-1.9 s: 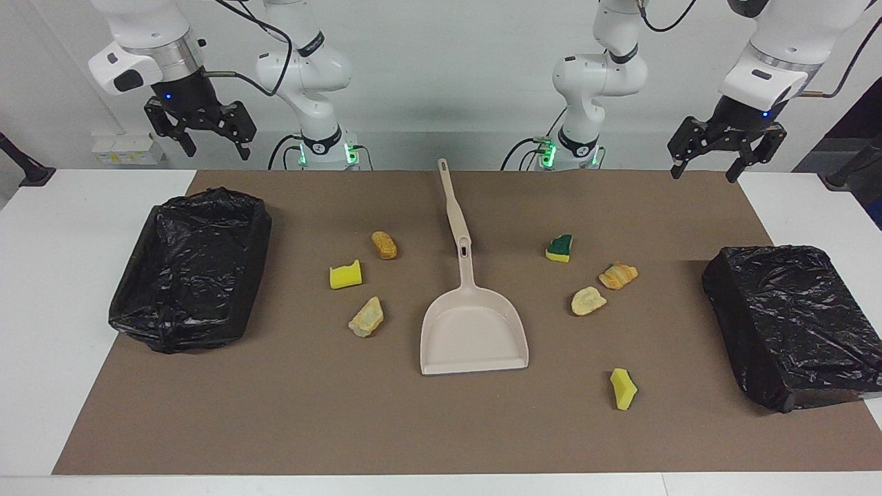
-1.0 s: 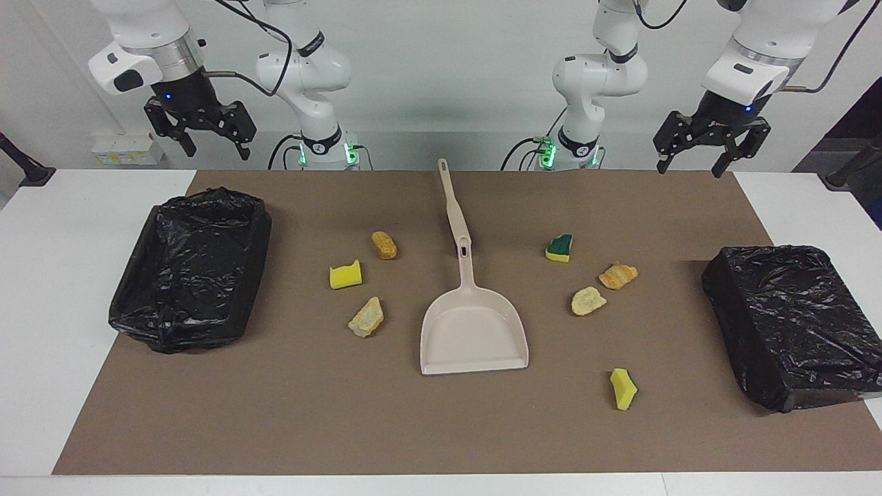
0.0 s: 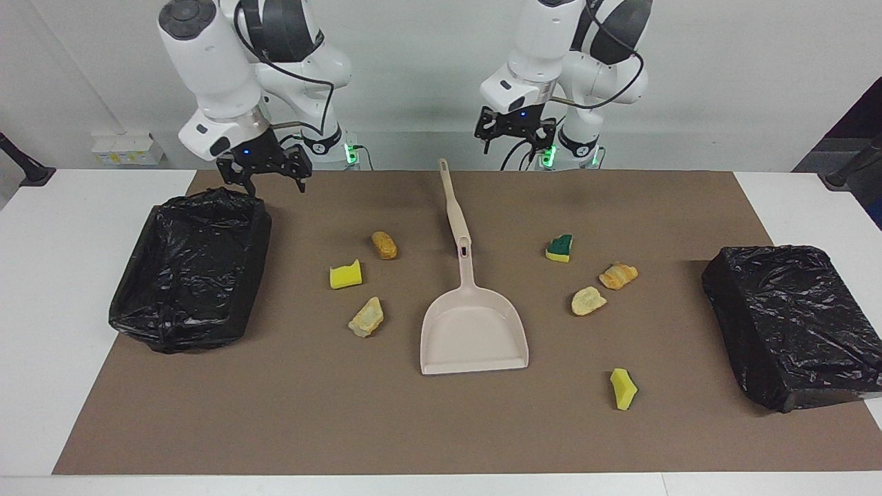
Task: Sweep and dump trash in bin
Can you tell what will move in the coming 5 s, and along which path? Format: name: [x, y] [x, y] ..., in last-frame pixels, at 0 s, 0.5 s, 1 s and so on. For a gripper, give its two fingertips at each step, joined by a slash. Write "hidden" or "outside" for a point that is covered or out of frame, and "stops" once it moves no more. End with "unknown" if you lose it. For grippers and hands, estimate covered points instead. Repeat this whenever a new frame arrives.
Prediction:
beige dustpan: [473, 322] [473, 322] [473, 322] [473, 322] [468, 322] [462, 322] [454, 297] [450, 282] [467, 271] stops
beige hand brush: [453, 207] [453, 207] hidden hidden hidden [493, 216] [551, 250] [621, 315] [668, 390] [666, 402] [646, 359]
yellow sponge wedge: [623, 389] [623, 389] [623, 389] [623, 389] [623, 389] [623, 389] [623, 389] [623, 389] [623, 389] [618, 379] [607, 358]
robot's left gripper: [488, 152]/[529, 159] [429, 157]/[464, 161] [433, 181]/[461, 183] [443, 185]/[458, 186] [450, 191]/[460, 191] [491, 185]/[501, 186] [555, 210]/[565, 212] [630, 274]/[643, 279] [687, 347]/[700, 353] [703, 379]/[715, 388] [680, 329]/[690, 337]
robot's right gripper: [257, 195]/[302, 191] [383, 239]/[424, 241] [454, 269]/[493, 273] [446, 273]/[484, 275] [451, 270]/[471, 271] [443, 267]/[456, 266] [409, 250]/[420, 243] [391, 263]/[396, 251] [418, 254]/[421, 243] [411, 261]/[414, 250] [410, 259]/[414, 249]

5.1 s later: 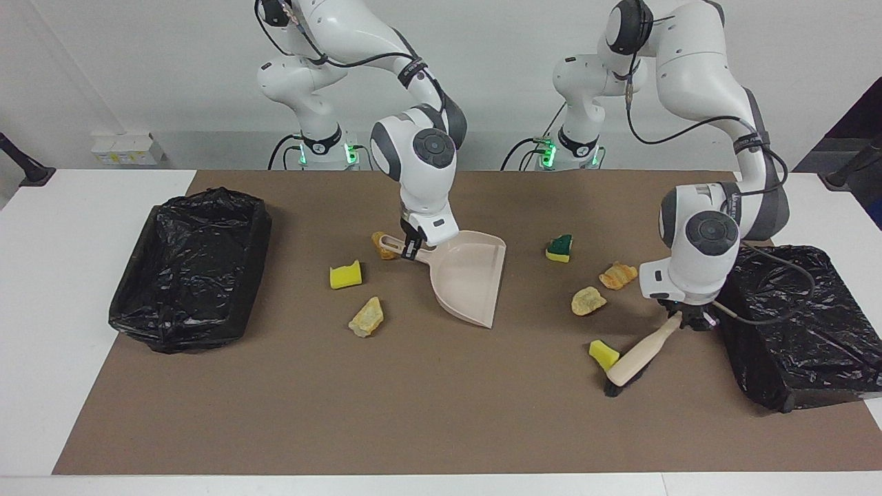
beige hand brush: [644, 353] [603, 299] [633, 279] [660, 269] [640, 266] [577, 274] [526, 267] [508, 237] [545, 213] [569, 200] [567, 220]
yellow sponge wedge: [605, 355] [566, 307] [557, 308] [557, 309] [557, 312] [546, 318] [505, 312] [464, 299] stops
pale bread piece: [588, 300] [578, 294] [574, 296] [573, 296] [570, 298] [550, 302] [504, 294] [468, 281] stops
small golden croissant: [617, 276] [617, 276] [617, 276] [617, 276] [599, 279] [553, 284] [498, 277] [464, 264] stops
robot's left gripper: [673, 317]/[683, 324] [627, 263]/[637, 269] [627, 240]/[639, 241] [670, 221]/[682, 219] [617, 227]/[627, 224] [554, 242]/[563, 240] [513, 234]/[523, 234] [495, 196]/[505, 197] [524, 177]/[533, 174] [534, 168]/[542, 162] [533, 192]/[540, 187]

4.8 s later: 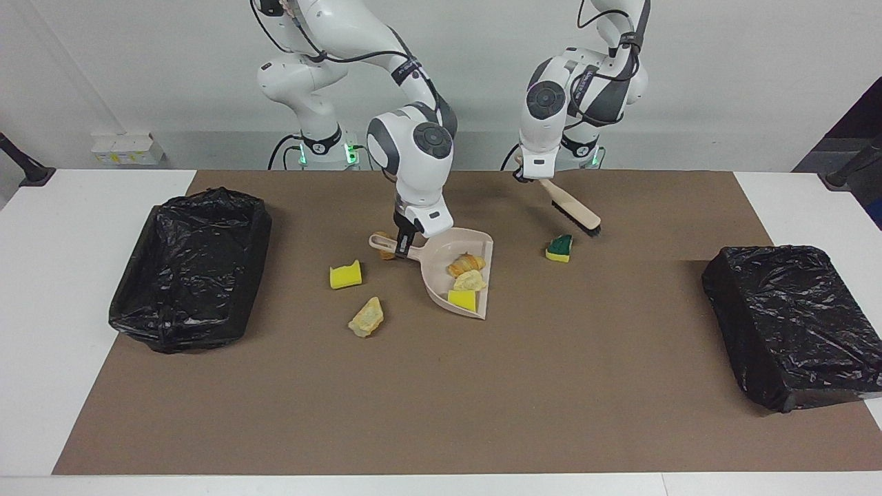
beige dustpan: [451, 270] [451, 270] [451, 270] [451, 270] [451, 270] [451, 270] [451, 270] [446, 268] [438, 265] [366, 256] [257, 245]
beige hand brush: [569, 205] [565, 239] [531, 249] [534, 250] [537, 261] [493, 242] [480, 234] [497, 227] [520, 221] [523, 216] [511, 208]
yellow sponge wedge: [462, 300] [462, 300] [462, 300] [462, 300] [462, 300] [460, 296] [459, 296] [457, 296] [448, 294] [373, 287] [254, 280]
pale bread piece: [469, 281] [469, 281] [469, 281] [469, 281] [469, 281] [458, 278] [456, 277] [455, 277] [446, 275] [376, 266] [266, 255]
small golden croissant: [464, 263] [464, 263] [464, 263] [464, 263] [464, 263] [449, 259] [443, 258] [439, 257] [431, 253] [363, 243] [258, 230]
green and yellow sponge: [558, 248] [547, 257] [509, 263] [512, 270] [513, 271] [472, 253] [460, 248] [458, 248] [451, 245] [385, 235] [285, 224]
robot's left gripper: [530, 179]/[537, 173] [533, 208]/[541, 204] [510, 215]/[520, 213] [529, 209]/[539, 208] [532, 222]/[542, 222] [488, 207]/[497, 208] [476, 200]/[486, 201] [496, 188]/[506, 189] [514, 178]/[525, 178] [520, 180]/[531, 180] [509, 172]/[519, 172]
robot's right gripper: [401, 257]/[404, 247] [400, 257]/[403, 247] [400, 257]/[403, 247] [400, 257]/[403, 247] [400, 257]/[403, 247] [400, 257]/[403, 247] [400, 257]/[403, 247] [400, 257]/[403, 246] [389, 252]/[393, 242] [309, 244]/[314, 233] [188, 233]/[196, 220]

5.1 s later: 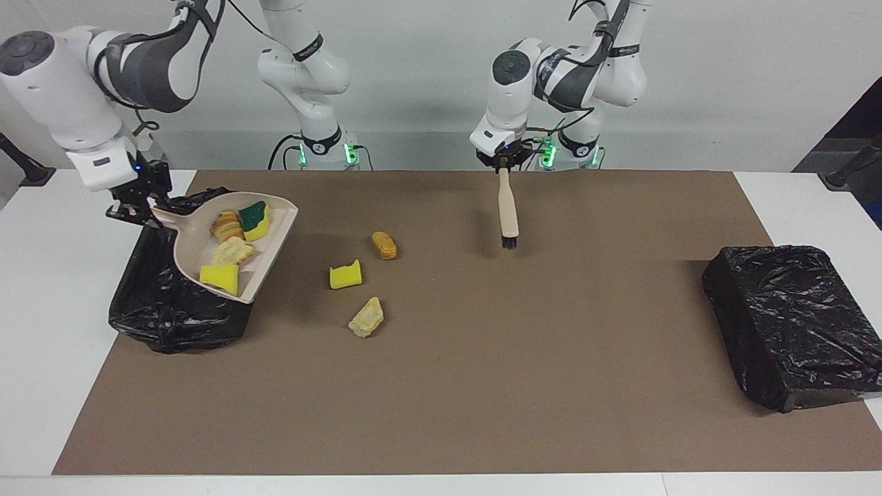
beige dustpan: [225, 241] [183, 246] [142, 251] [149, 245] [149, 213] [252, 230] [365, 285] [450, 297] [495, 297] [499, 303] [502, 307]
beige hand brush: [507, 205] [497, 201] [487, 197] [486, 197] [485, 193] [485, 193] [485, 193] [485, 193] hidden hidden hidden
yellow sponge wedge: [219, 278] [196, 286] [172, 294] [209, 296] stops
pale bread piece: [233, 252] [201, 264] [170, 275] [218, 275] stops
small golden croissant: [227, 226] [191, 235] [154, 245] [229, 249] [227, 251] hidden [227, 251] stops
green and yellow sponge: [255, 220] [218, 228] [181, 237] [240, 241] [240, 240] hidden [240, 240] stops
robot's left gripper: [497, 172]/[507, 171] [475, 167]/[484, 167] [476, 169]/[485, 168] [475, 169]/[485, 168] [466, 172]/[496, 169] [488, 179]/[524, 179] [564, 194]/[607, 200] [640, 177]/[691, 181] [641, 172]/[693, 177] [659, 175]/[711, 180] [673, 182]/[725, 187]
robot's right gripper: [159, 226]/[168, 214] [71, 223]/[81, 211] [61, 228]/[70, 216] [78, 223]/[85, 210] [66, 179]/[76, 167] [182, 192]/[195, 183] [327, 237]/[342, 231] [431, 238]/[445, 236] [480, 245]/[493, 245] [487, 259]/[500, 258] [480, 254]/[511, 253]

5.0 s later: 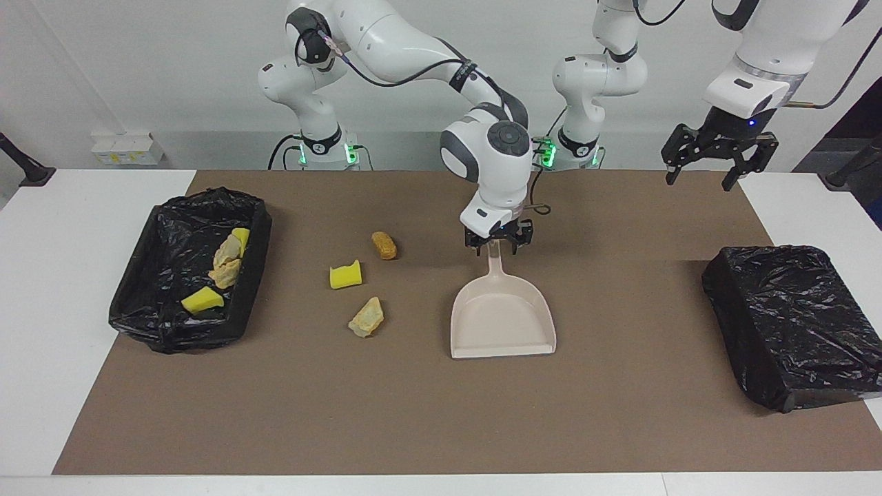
beige hand brush: hidden [485, 193] [485, 193] [485, 193] [485, 193] [484, 192] [467, 185] [401, 204] [336, 231] [301, 254] [306, 269]
robot's left gripper: [673, 182]/[725, 187] [673, 182]/[725, 187] [673, 182]/[725, 187] [670, 181]/[722, 187] [671, 181]/[724, 186] [671, 181]/[724, 186] [671, 181]/[724, 186] [662, 181]/[714, 187] [589, 195]/[637, 204] [503, 213]/[545, 219] [472, 242]/[509, 247]
robot's right gripper: [480, 254]/[511, 253] [472, 204]/[511, 201] [465, 161]/[498, 156] [463, 159]/[494, 156] [467, 159]/[491, 157] [475, 160]/[484, 160] [463, 150]/[472, 150] [395, 144]/[406, 145] [330, 186]/[341, 186] [299, 206]/[310, 207] [300, 225]/[310, 225]

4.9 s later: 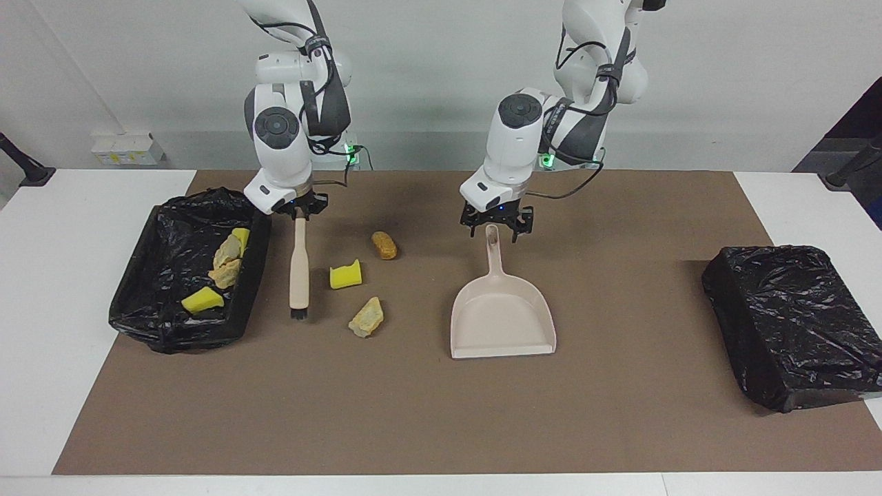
beige dustpan: [502, 307] [501, 307] [501, 309] [505, 311] [511, 298] [510, 288] [507, 284] [507, 280] [504, 274] stops
beige hand brush: [299, 266] [324, 272] [342, 262] [330, 256] [329, 278] [339, 277] [348, 263] [350, 259] [366, 256] [402, 247] [433, 237]
yellow sponge block: [346, 276] [351, 273] [365, 268] [364, 269] [364, 269] [366, 266] [372, 262] [378, 258] [391, 255] [421, 249] [449, 242]
pale bread piece: [367, 317] [367, 317] [367, 317] [367, 317] [368, 316] [374, 307] [382, 293] [385, 289] [395, 288] [426, 280] [456, 271]
orange-brown nugget: [384, 245] [384, 245] [384, 245] [384, 245] [384, 245] [385, 245] [388, 242] [394, 238] [400, 234] stops
robot's left gripper: [474, 236]/[512, 241] [472, 250]/[507, 255] [486, 255]/[499, 257] [524, 255]/[537, 259] [557, 253]/[565, 263] [560, 254]/[565, 265] [562, 256]/[567, 267] [564, 253]/[569, 264] [556, 246]/[560, 257] stops
robot's right gripper: [296, 219]/[307, 219] [317, 227]/[327, 226] [329, 216]/[339, 215] [319, 206]/[330, 205] [296, 243]/[307, 240] [308, 240]/[318, 236] [338, 218]/[347, 214] [340, 215]/[349, 213] [356, 212]/[365, 211] [397, 204]/[406, 202] [438, 192]/[447, 189]

